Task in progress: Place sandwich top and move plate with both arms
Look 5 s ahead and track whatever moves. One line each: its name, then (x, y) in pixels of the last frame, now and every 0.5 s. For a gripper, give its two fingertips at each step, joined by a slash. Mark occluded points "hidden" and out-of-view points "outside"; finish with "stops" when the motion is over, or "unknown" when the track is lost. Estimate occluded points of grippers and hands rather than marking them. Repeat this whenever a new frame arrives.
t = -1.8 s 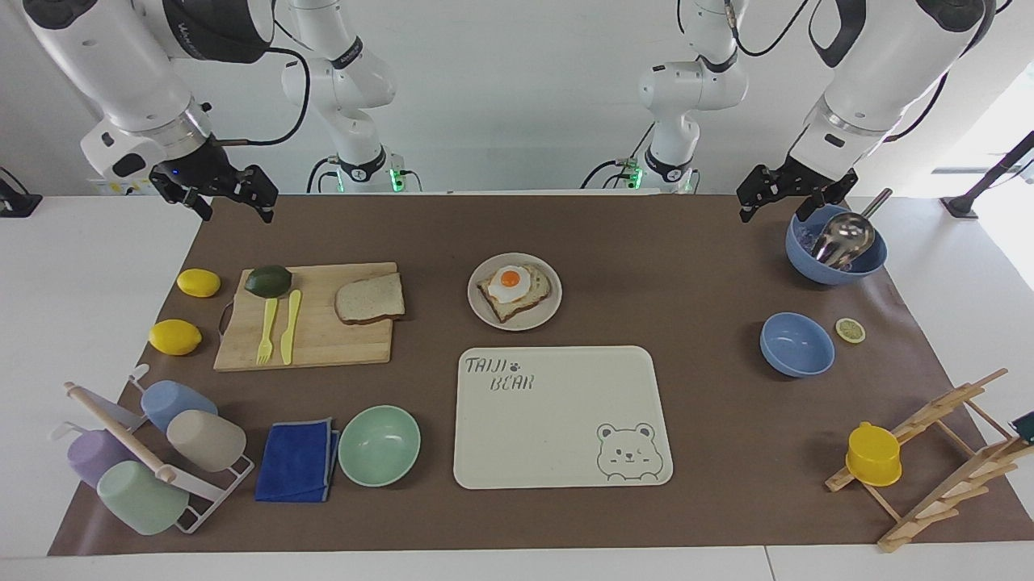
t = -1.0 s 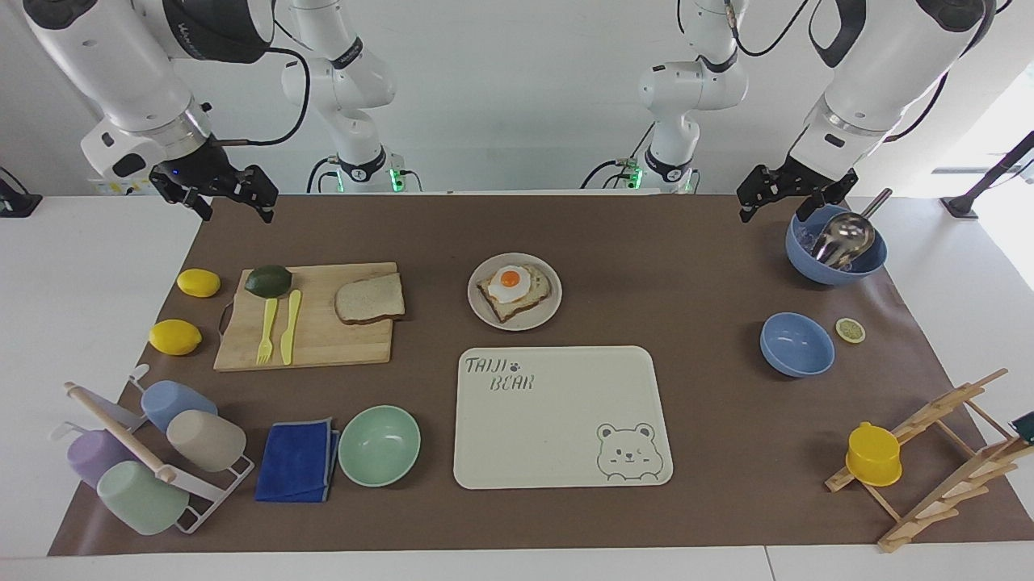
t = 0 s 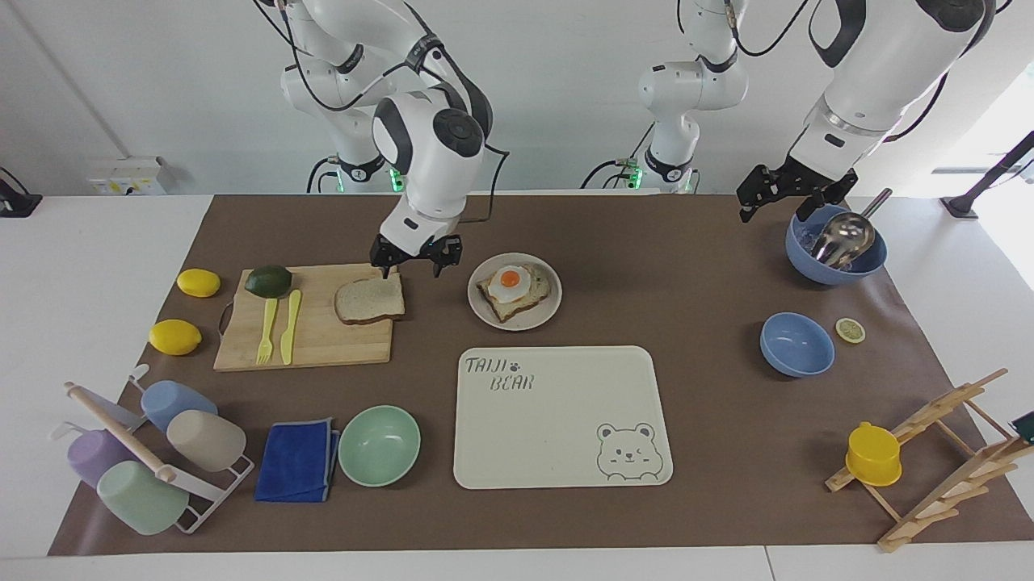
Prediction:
plain bread slice: (370, 299) (370, 299) (370, 299) (370, 299) (369, 299) (386, 300) (439, 297) (498, 285) (514, 294) stops
robot's left gripper: (749, 217)/(802, 215) (749, 217)/(802, 215) (749, 217)/(802, 215) (749, 217)/(802, 215) (749, 217)/(802, 215) (749, 217)/(802, 215) (749, 217)/(802, 215) (749, 217)/(802, 215) (749, 217)/(802, 215) (747, 216)/(800, 214) (670, 231)/(717, 230)
robot's right gripper: (384, 275)/(432, 274) (392, 290)/(432, 290) (387, 291)/(417, 292) (380, 291)/(410, 291) (378, 291)/(402, 291) (387, 291)/(392, 291) (469, 271)/(473, 270) (513, 271)/(517, 271) (525, 278)/(546, 276) (483, 288)/(529, 289) (303, 269)/(356, 270)

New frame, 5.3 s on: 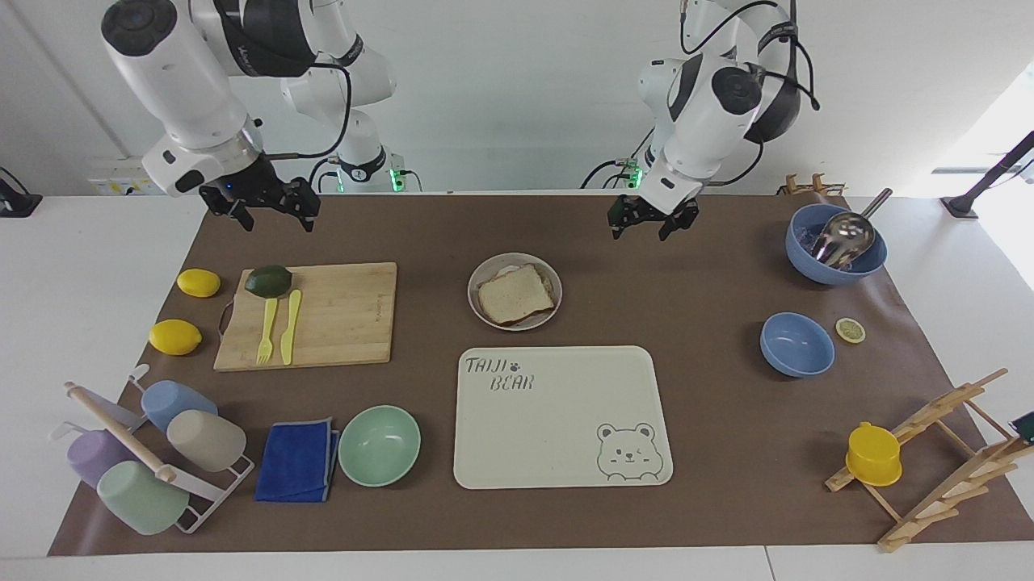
plain bread slice: (515, 295) (515, 295) (515, 295) (515, 295) (512, 293) (500, 281) (509, 287) (546, 318) (549, 393) (551, 403) (552, 407)
round beige plate: (514, 292) (514, 292) (514, 292) (514, 292) (513, 291) (513, 287) (524, 291) (562, 321) (564, 395) (564, 405) (565, 409)
bread slice with fried egg: (514, 290) (514, 290) (514, 290) (514, 290) (513, 290) (513, 285) (523, 290) (561, 320) (564, 393) (564, 402) (564, 406)
robot's left gripper: (611, 239)/(654, 240) (560, 264)/(595, 265) (548, 276)/(573, 276) (549, 277)/(567, 276) (549, 279)/(560, 279) (554, 279)/(555, 279) (565, 273)/(566, 273) (614, 310)/(615, 310) (616, 380)/(618, 379) (616, 391)/(617, 391) (618, 390)/(638, 387)
robot's right gripper: (249, 221)/(304, 222) (241, 221)/(295, 221) (232, 223)/(285, 221) (232, 222)/(286, 221) (234, 227)/(288, 225) (234, 226)/(288, 225) (240, 226)/(295, 224) (248, 224)/(302, 221) (248, 223)/(302, 221) (240, 226)/(295, 224) (221, 226)/(276, 226)

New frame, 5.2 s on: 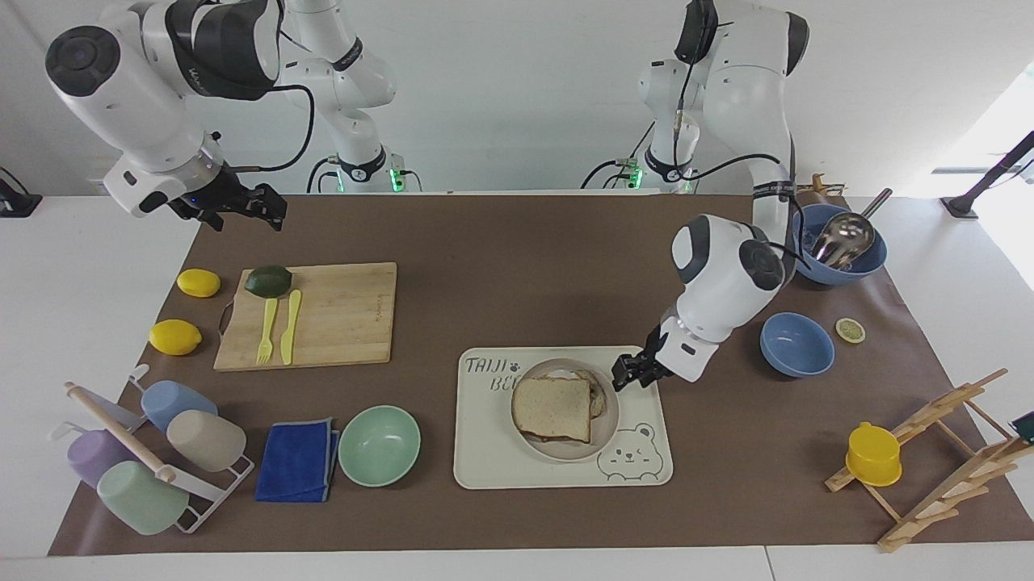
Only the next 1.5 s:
robot's left gripper: (637, 379)/(668, 374) (732, 294)/(776, 287) (744, 214)/(794, 210) (761, 211)/(811, 207)

